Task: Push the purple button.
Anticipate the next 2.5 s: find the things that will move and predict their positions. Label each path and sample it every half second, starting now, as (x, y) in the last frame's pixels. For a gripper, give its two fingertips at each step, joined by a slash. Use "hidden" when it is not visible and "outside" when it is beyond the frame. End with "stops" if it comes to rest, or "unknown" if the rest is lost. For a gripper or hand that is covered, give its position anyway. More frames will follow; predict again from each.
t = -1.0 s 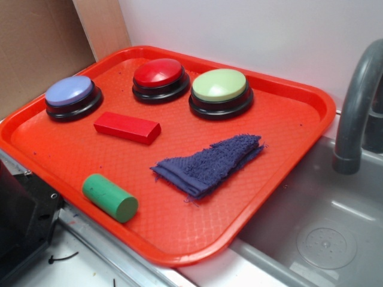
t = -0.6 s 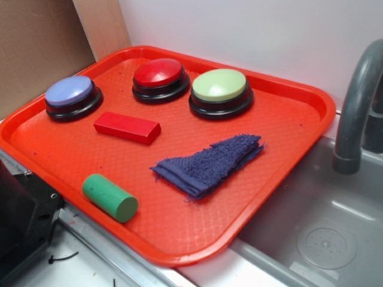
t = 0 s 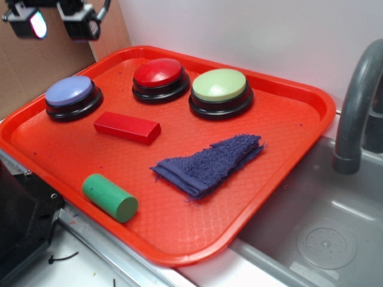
robot's right gripper: (40, 36)/(84, 36) (42, 81)/(82, 81) (50, 98)/(88, 99) (49, 92)/(86, 95) (35, 56)/(73, 58) (25, 34)/(65, 38)

